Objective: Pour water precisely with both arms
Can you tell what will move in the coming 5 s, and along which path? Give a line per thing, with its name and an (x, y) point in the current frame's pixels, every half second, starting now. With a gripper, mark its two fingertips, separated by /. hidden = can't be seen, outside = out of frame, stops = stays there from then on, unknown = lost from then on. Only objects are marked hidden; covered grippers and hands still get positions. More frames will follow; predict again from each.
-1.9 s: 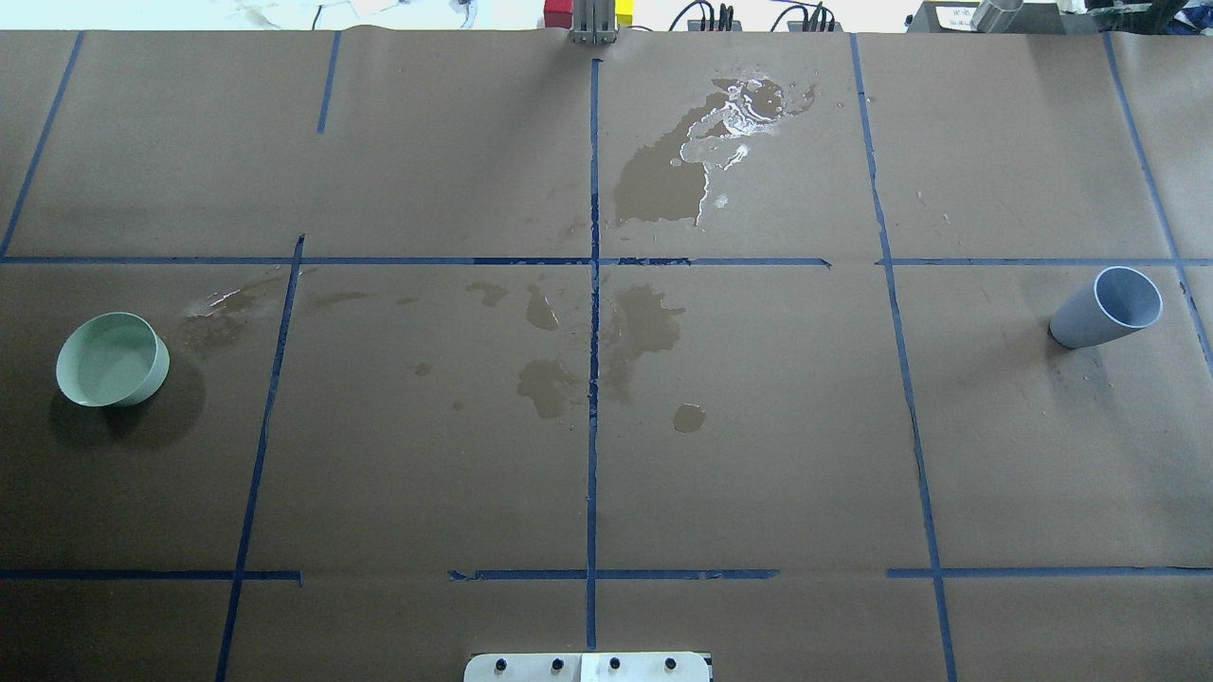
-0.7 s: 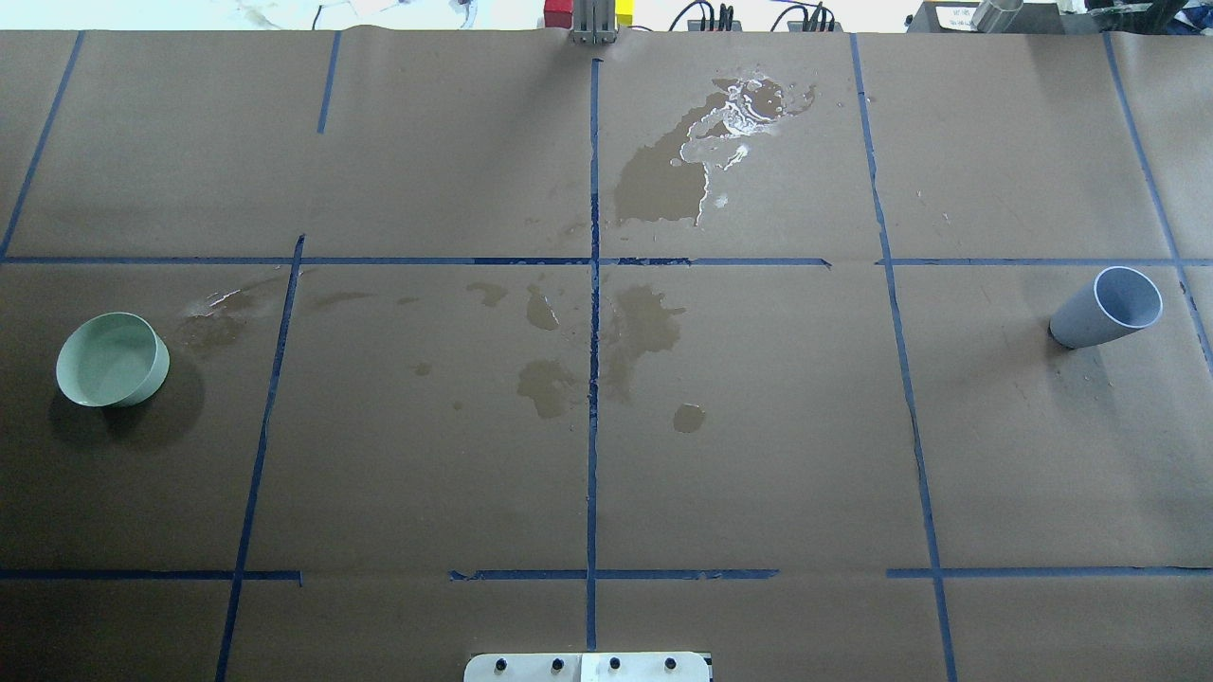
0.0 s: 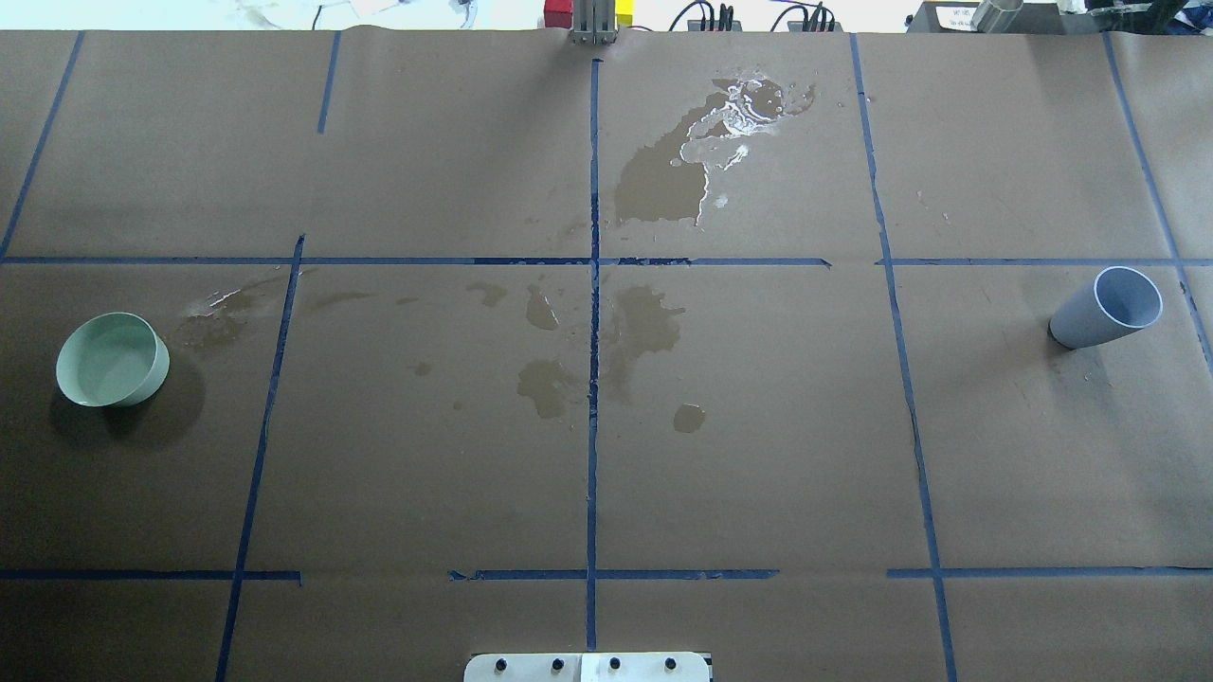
light green bowl: (112, 360) (112, 360) (112, 360) (112, 360) (112, 360) (120, 355) (174, 316) (281, 297) (406, 310) (512, 322) (551, 334)
robot's left gripper: outside outside outside/(70, 350) (24, 363)/(93, 362) (25, 369)/(88, 368) (60, 368)/(80, 368) (122, 326)/(124, 326) (250, 291)/(251, 290) (389, 315)/(391, 315) (476, 331)/(478, 331) (527, 340)/(529, 340)

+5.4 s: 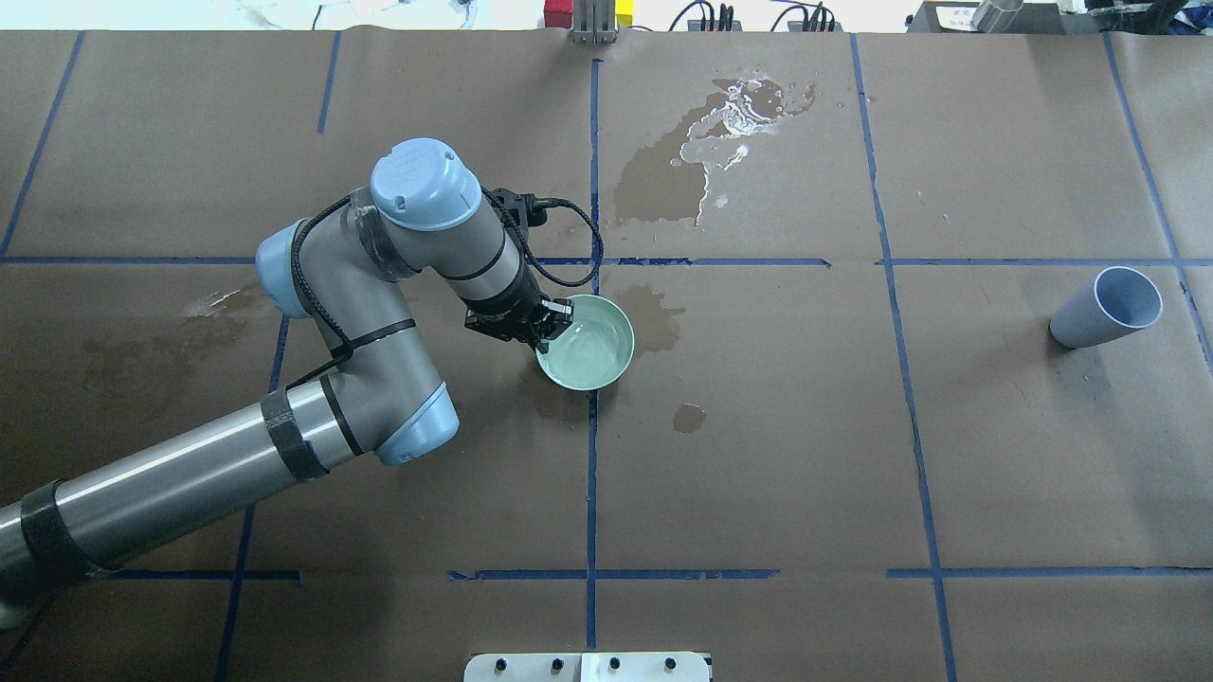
robot's left gripper: (541, 347)/(543, 347) (544, 347)/(554, 347) (525, 329)/(577, 327) (493, 306)/(562, 300) (466, 295)/(535, 287) (453, 285)/(523, 277) (449, 279)/(519, 271) (445, 276)/(516, 268) (435, 274)/(505, 265) (430, 268)/(500, 258) (424, 260)/(494, 249)
robot's right gripper: outside outside outside (1200, 316)/outside (1189, 316)/outside outside outside outside (1204, 304)/outside (1133, 325)/(1207, 314) (1134, 342)/(1209, 337)

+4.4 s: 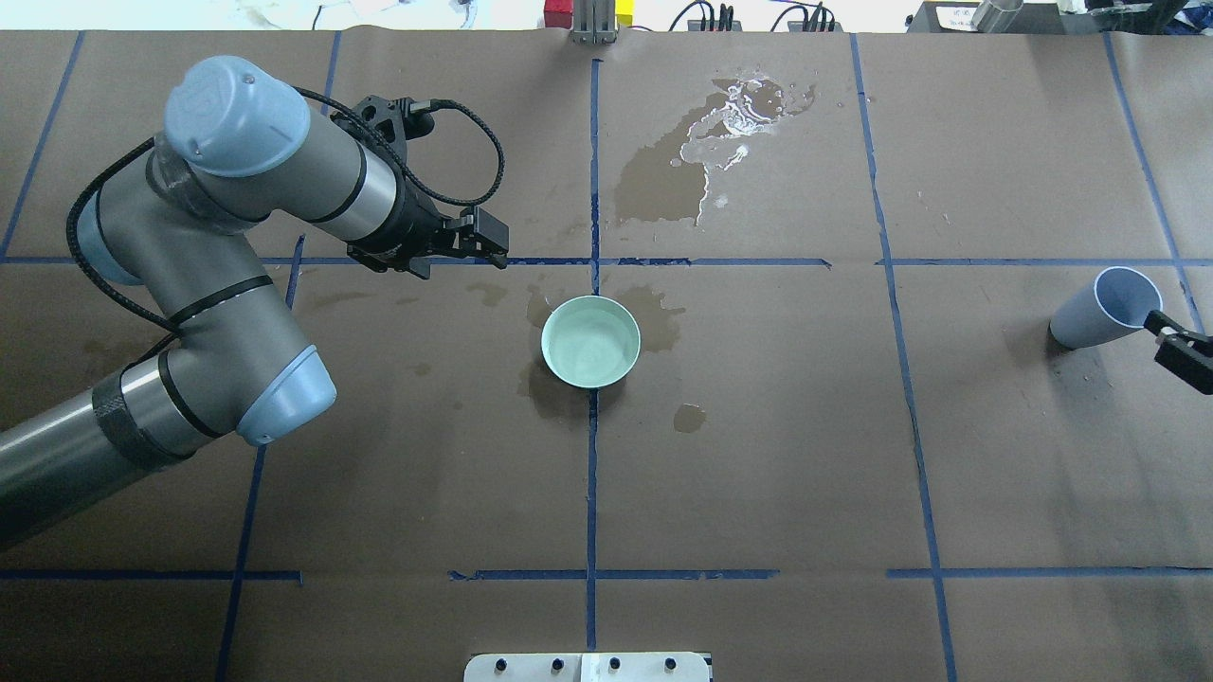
robot's right gripper: (1151, 317)/outside (1128, 341)/(1203, 334) (1127, 344)/(1201, 341) (1109, 348)/(1181, 345) (1084, 350)/(1155, 345) (1070, 354)/(1139, 347) (1064, 343)/(1133, 337) (1076, 325)/(1145, 321) (1072, 318)/(1141, 314) (1055, 310)/(1123, 307) (1060, 305)/(1128, 302)

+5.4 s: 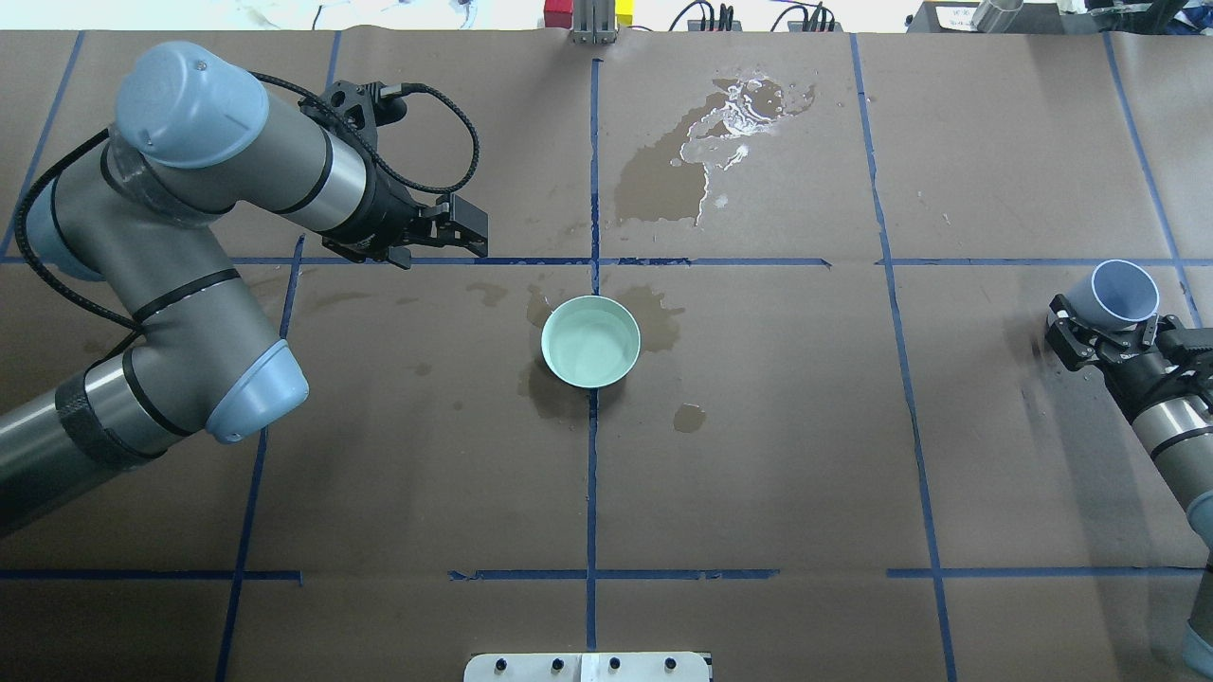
tall blue cup: (1103, 301) (1083, 279) (1004, 234) (887, 204) (770, 223) (718, 247) (694, 264) (677, 277) stops
robot's right gripper: (1055, 299)/(1119, 296) (1037, 273)/(1093, 270) (963, 230)/(1018, 221) (845, 202)/(903, 187) (724, 219)/(783, 200) (677, 274)/(736, 248) (661, 281)/(718, 252) (650, 285)/(700, 250) (660, 286)/(698, 245) (663, 293)/(691, 249) (670, 295)/(689, 249)

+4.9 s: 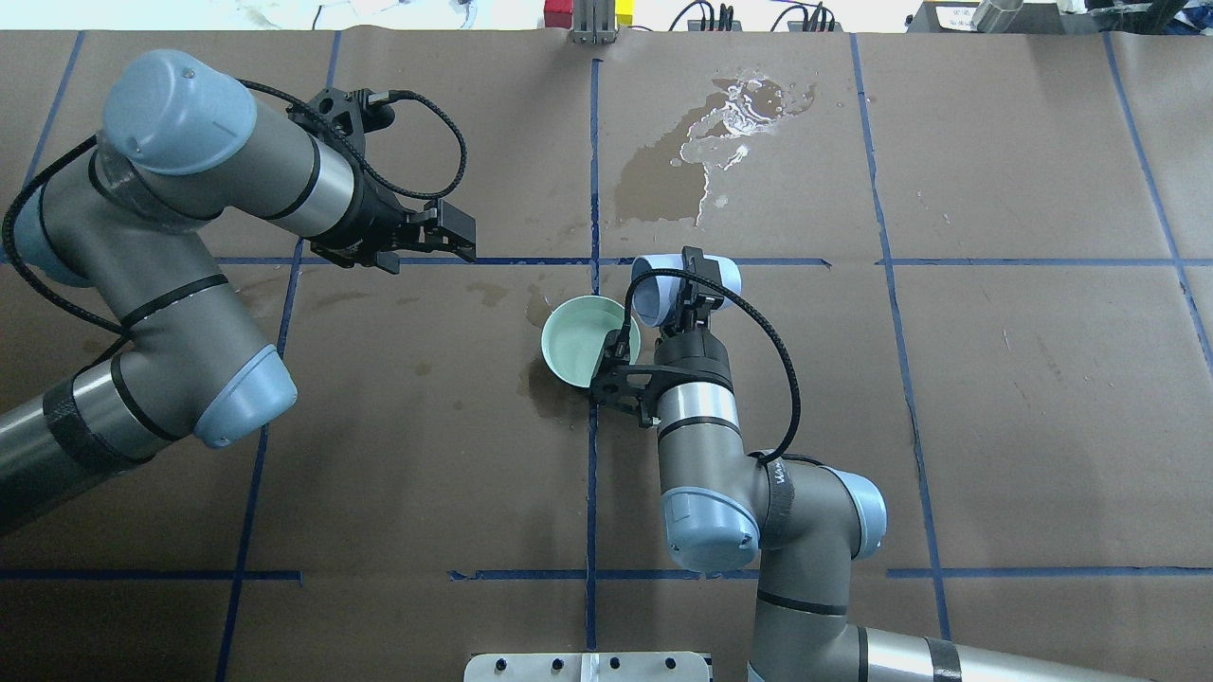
tall blue cup: (684, 284) (682, 282) (679, 279) (677, 280) (675, 282) (678, 282) (682, 282) (714, 284) (841, 294) (967, 303) (1041, 313)
robot's right gripper: (669, 295)/(689, 249) (675, 294)/(688, 248) (674, 292)/(678, 245) (673, 294)/(666, 250) (678, 291)/(660, 249) (661, 288)/(664, 243) (645, 285)/(683, 246) (667, 285)/(726, 258) (782, 288)/(845, 273) (931, 297)/(996, 286) (1013, 312)/(1076, 306)

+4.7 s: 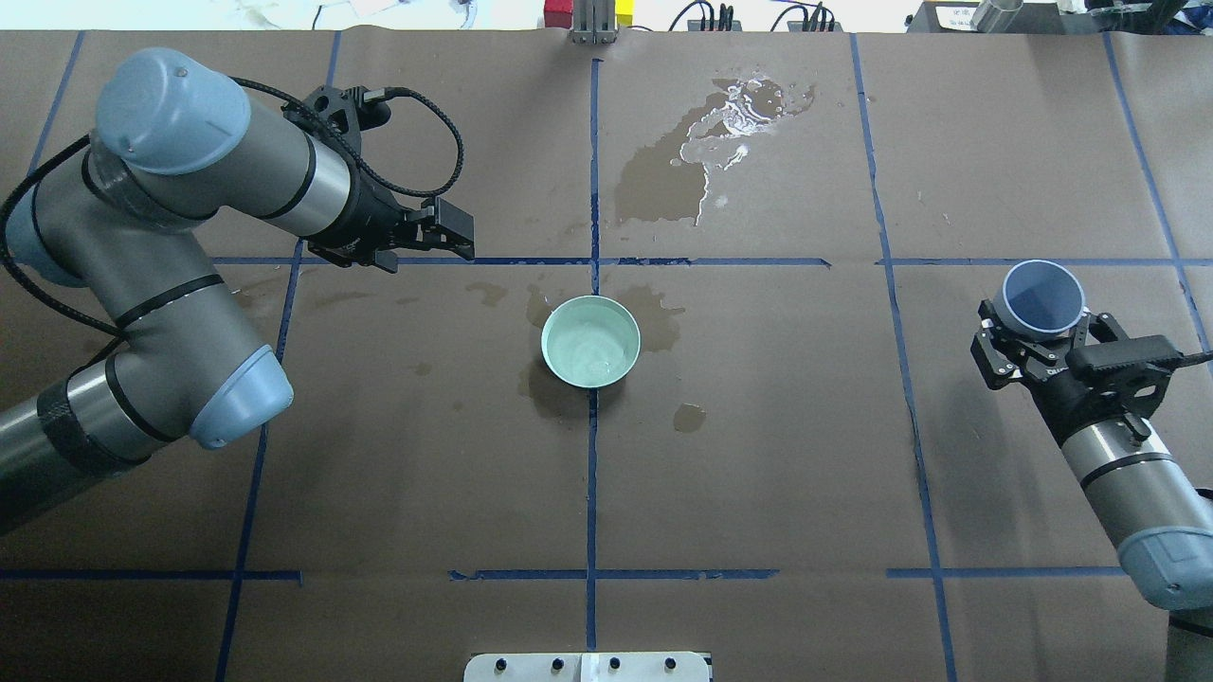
tall blue cup: (1027, 307) (1053, 319) (1079, 331) (1098, 340) (1099, 343) (1101, 345) stops
robot's right gripper: (980, 304)/(1045, 294) (1028, 320)/(1089, 316) (1043, 330)/(1100, 328) (1052, 334)/(1108, 335) (1054, 336)/(1110, 337) (1051, 339)/(1119, 340) (1058, 338)/(1123, 339) (1072, 349)/(1133, 349) (1064, 360)/(1122, 359) (1086, 381)/(1144, 377) (1099, 407)/(1156, 401)

